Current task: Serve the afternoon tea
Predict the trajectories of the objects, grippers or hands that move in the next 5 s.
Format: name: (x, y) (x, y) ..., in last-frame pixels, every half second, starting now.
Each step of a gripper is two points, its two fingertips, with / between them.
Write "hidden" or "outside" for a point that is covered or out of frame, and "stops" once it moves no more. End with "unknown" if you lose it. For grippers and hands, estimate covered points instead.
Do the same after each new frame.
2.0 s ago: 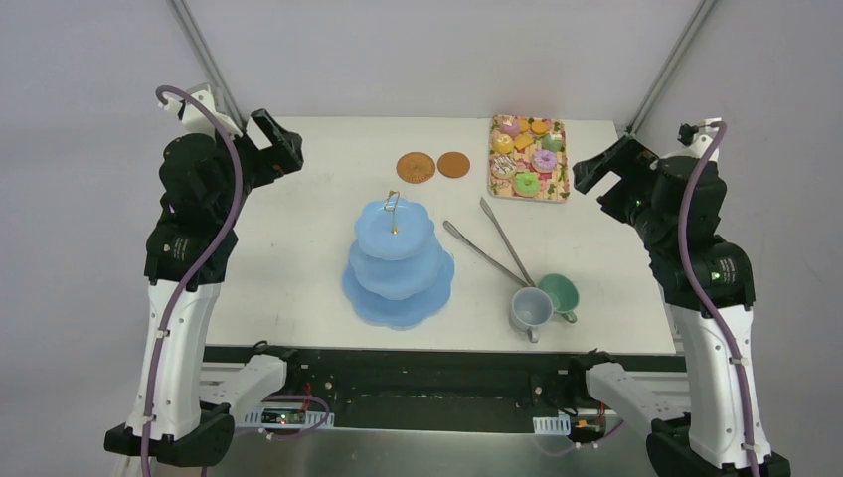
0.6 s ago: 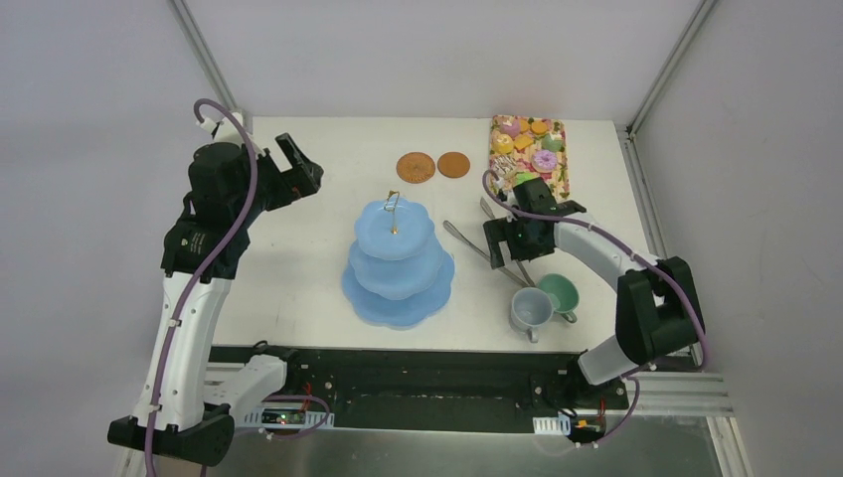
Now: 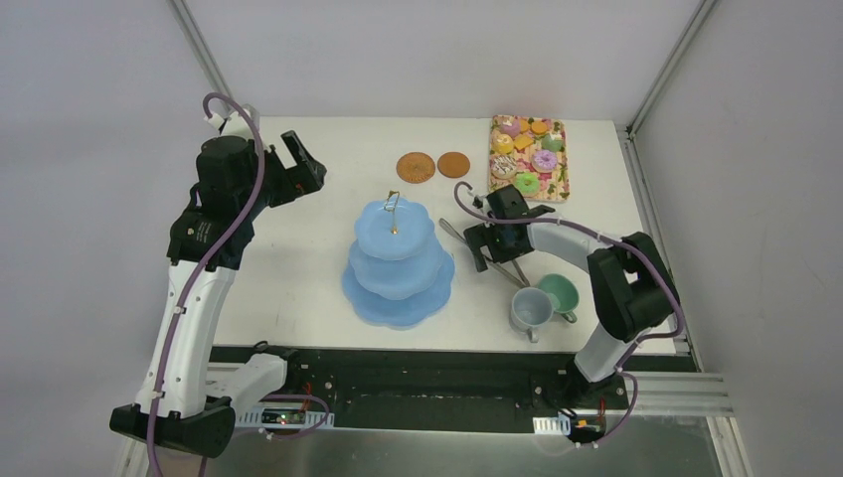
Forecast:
metal tongs: (491, 245) (483, 243) (478, 241) (478, 240) (478, 240) (478, 240) (478, 239) (478, 236) (490, 223) (528, 202) (558, 187)
robot's left gripper: (285, 179)/(324, 167) (286, 177)/(323, 164) (288, 184)/(322, 167) (287, 192)/(319, 175) (291, 195)/(321, 178) (295, 201)/(324, 184) (297, 195)/(326, 178) (299, 192)/(329, 174) (302, 198)/(330, 181) (301, 199)/(330, 183) (303, 194)/(336, 185)
robot's right gripper: (479, 268)/(507, 252) (469, 249)/(496, 243) (457, 246)/(491, 247) (468, 248)/(498, 243) (466, 234)/(493, 230) (470, 252)/(504, 243) (471, 253)/(498, 244) (472, 248)/(491, 243) (479, 227)/(495, 228) (522, 206)/(535, 212) (554, 188)/(567, 197)

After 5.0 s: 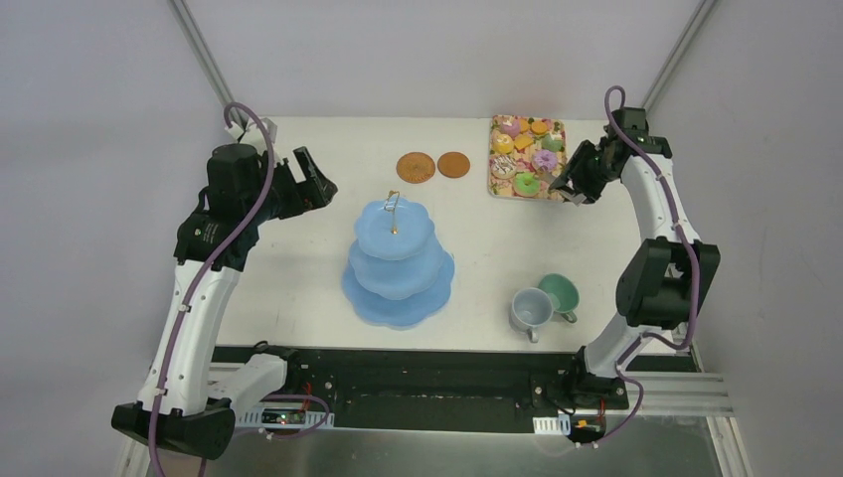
metal tongs: (561, 186) (559, 184) (556, 184) (546, 186) (536, 189) (534, 191) (534, 190) (516, 205) (479, 252) (474, 255) (469, 258)
green donut: (527, 184) (527, 184) (527, 184) (527, 184) (527, 183) (526, 181) (525, 178) (499, 181) (454, 232) (449, 237) (444, 241)
robot's right gripper: (554, 189)/(567, 197) (553, 187)/(568, 195) (550, 187)/(566, 194) (540, 191)/(558, 197) (529, 195)/(550, 198) (530, 199)/(549, 200) (535, 196)/(550, 197) (506, 211)/(519, 210) (474, 262)/(485, 259) (466, 266)/(476, 263) (457, 269)/(467, 266)

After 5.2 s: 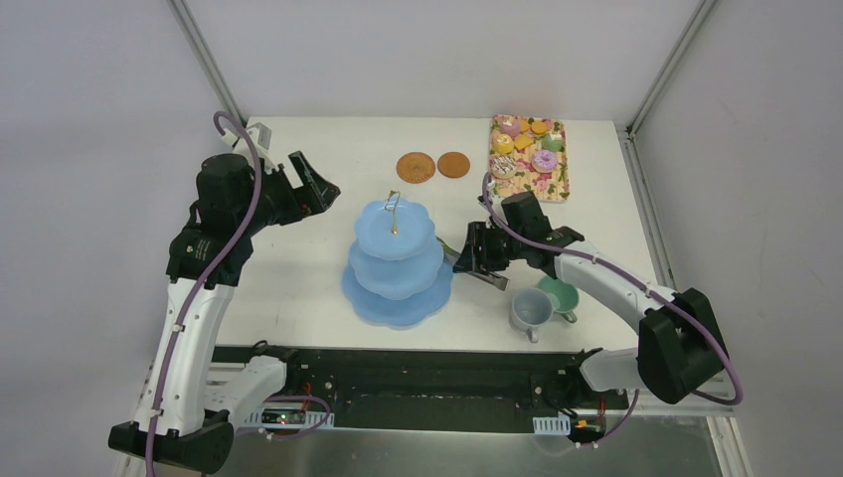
metal tongs: (466, 260) (466, 260) (475, 260) (513, 223) (552, 186) (549, 180) (545, 177) (547, 185) (537, 208) (510, 241) (483, 273)
purple donut: (544, 161) (544, 161) (544, 161) (544, 161) (544, 161) (544, 160) (544, 159) (541, 165) (525, 185) (492, 220) (459, 254)
robot's right gripper: (454, 269)/(466, 266) (452, 268)/(466, 265) (468, 267)/(482, 264) (520, 225)/(536, 228) (552, 190)/(569, 196) (544, 190)/(563, 196) (540, 178)/(559, 183) (545, 177)/(557, 180) (526, 219)/(537, 222) (485, 276)/(495, 275) (466, 291)/(475, 288)

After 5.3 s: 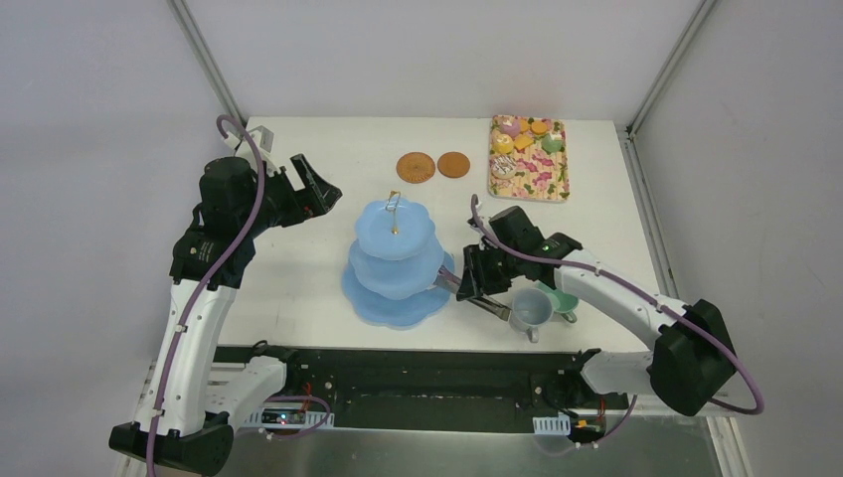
metal tongs: (468, 291) (470, 289) (490, 272) (516, 237) (529, 197) (523, 182) (516, 178) (515, 181) (521, 179) (522, 209) (489, 275)
white drizzled donut: (503, 167) (503, 167) (503, 167) (503, 167) (503, 167) (503, 167) (504, 166) (507, 166) (514, 163) (506, 190) (458, 254)
robot's right gripper: (458, 297)/(468, 293) (455, 296)/(471, 290) (478, 290)/(493, 285) (531, 223)/(547, 227) (530, 194)/(548, 199) (519, 186)/(537, 192) (509, 182)/(528, 186) (506, 186)/(525, 187) (514, 184)/(527, 184) (522, 205)/(533, 207) (488, 293)/(499, 291)

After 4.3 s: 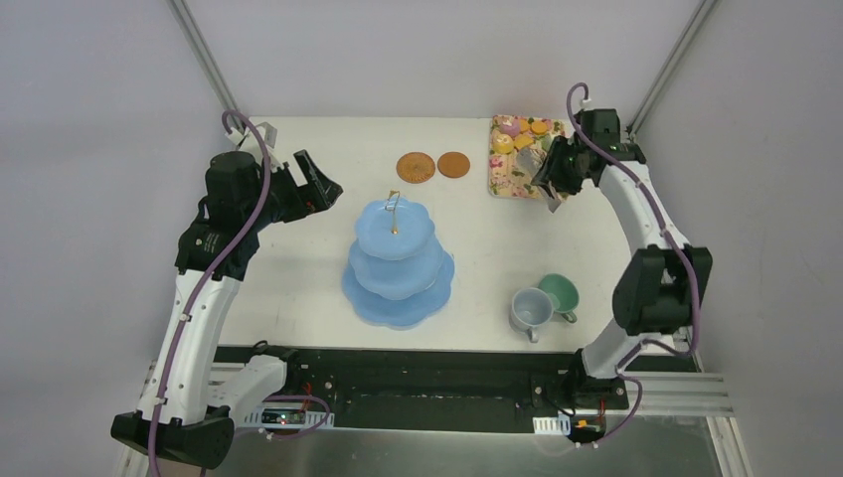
metal tongs: (540, 178) (493, 260) (482, 297) (456, 320) (429, 327) (420, 322) (411, 317) (449, 333) (503, 287) (534, 204) (535, 155)
white drizzled donut: (531, 159) (466, 238) (446, 280) (419, 305) (394, 309) (386, 301) (379, 292) (376, 286) stops
robot's right gripper: (535, 183)/(547, 186) (491, 267)/(502, 266) (483, 311)/(493, 308) (452, 327)/(461, 322) (421, 342)/(430, 333) (404, 323)/(416, 313) (402, 324)/(418, 310) (438, 347)/(452, 335) (492, 304)/(509, 301) (539, 201)/(557, 208) (527, 157)/(542, 168)

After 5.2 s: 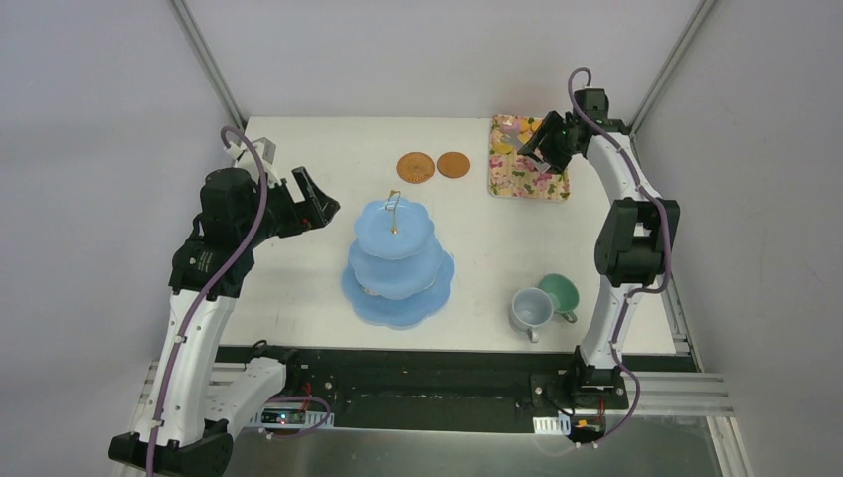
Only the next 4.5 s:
metal tongs: (527, 150) (518, 149) (512, 148) (509, 151) (513, 158) (527, 176) (487, 225) (470, 258) (477, 255) (484, 253)
yellow round pastry: (503, 144) (503, 144) (503, 144) (503, 144) (509, 147) (513, 161) (450, 194) hidden hidden (414, 252)
robot's right gripper: (520, 154)/(536, 165) (506, 153)/(521, 160) (505, 154)/(520, 159) (502, 158)/(517, 161) (503, 158)/(514, 159) (530, 178)/(540, 180) (483, 232)/(491, 230) (458, 263)/(465, 261) (447, 266)/(462, 262) (463, 264)/(479, 260)

